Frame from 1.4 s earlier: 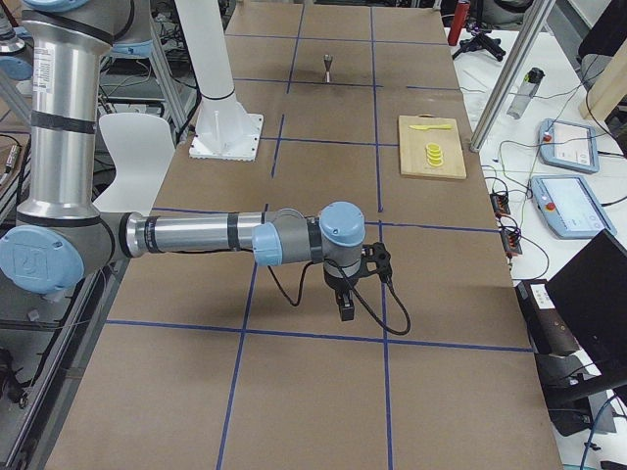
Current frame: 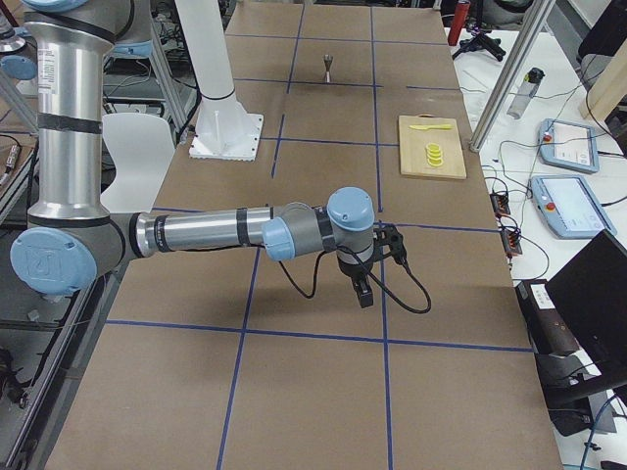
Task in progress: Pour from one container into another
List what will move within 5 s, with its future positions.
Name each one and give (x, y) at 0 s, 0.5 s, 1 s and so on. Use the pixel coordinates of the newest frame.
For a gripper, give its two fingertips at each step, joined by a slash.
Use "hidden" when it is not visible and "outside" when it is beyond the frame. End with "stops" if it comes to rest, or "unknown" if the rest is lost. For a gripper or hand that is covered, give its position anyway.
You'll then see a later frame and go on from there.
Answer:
robot's left gripper: outside outside outside outside (351, 5)/(348, 14) (340, 30)/(338, 39) (335, 37)/(332, 46) (329, 49)/(325, 58) (328, 55)/(324, 65) (328, 62)/(323, 72) (327, 64)/(323, 74)

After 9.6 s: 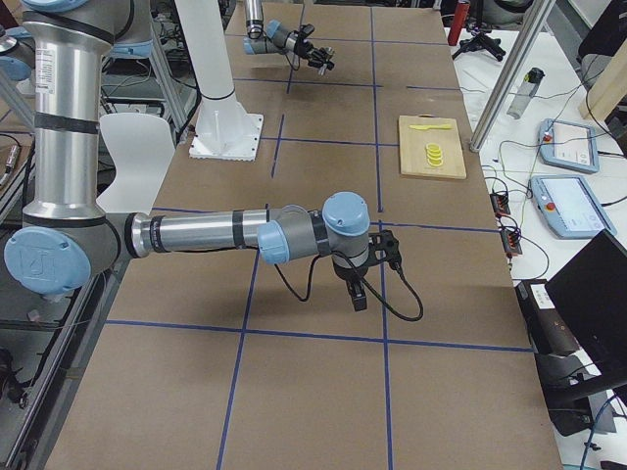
steel jigger: (326, 62) (326, 63) (327, 67) (333, 80) (338, 89) (342, 93) stops
robot's left gripper: (333, 68)/(331, 70) (331, 69)/(328, 71) (329, 77)/(325, 77) (338, 92)/(333, 93) (341, 104)/(336, 105) (347, 111)/(342, 112) stops
robot's right gripper: (349, 274)/(358, 305) (349, 274)/(358, 306) (351, 271)/(359, 303) (353, 267)/(361, 298) (353, 267)/(361, 298) (352, 267)/(360, 299) (355, 259)/(361, 291) (355, 245)/(360, 277) (350, 218)/(353, 249) (338, 182)/(334, 207) (327, 180)/(322, 202)

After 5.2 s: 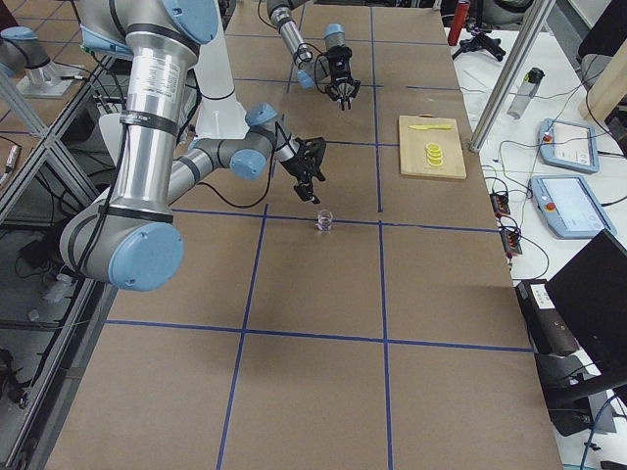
small clear glass cup: (324, 220) (324, 220) (324, 220) (324, 220) (324, 220) (324, 220) (325, 221) (325, 221) (332, 213) (338, 203) (345, 194)
robot's right gripper: (323, 183)/(318, 204) (324, 197)/(320, 217) (323, 202)/(320, 222) (324, 209)/(321, 228) (326, 211)/(323, 230) (327, 212)/(324, 231) (330, 217)/(328, 229) (331, 218)/(329, 229) (333, 212)/(332, 222) (340, 203)/(339, 213) (350, 191)/(351, 200)

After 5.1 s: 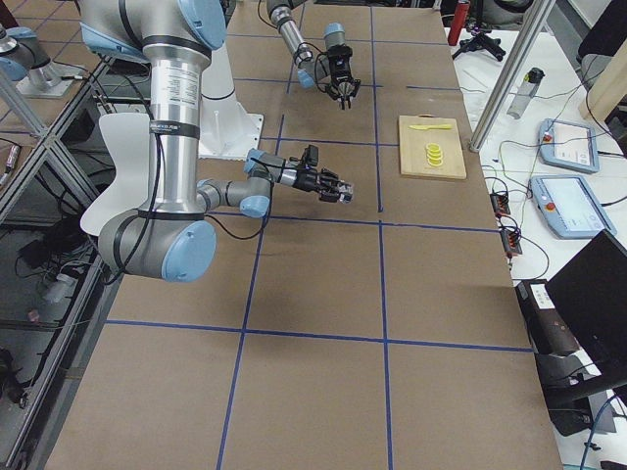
small clear glass cup: (346, 193) (355, 171) (364, 149) (366, 133) (368, 117) (364, 108) (359, 101) (355, 95) (355, 92) stops
robot's right gripper: (351, 188)/(352, 197) (356, 169)/(359, 179) (367, 146)/(370, 153) (369, 113)/(374, 119) (370, 111)/(375, 117) (370, 108)/(374, 112) (363, 101)/(367, 104) (356, 97)/(361, 98) (356, 95)/(360, 96) stops

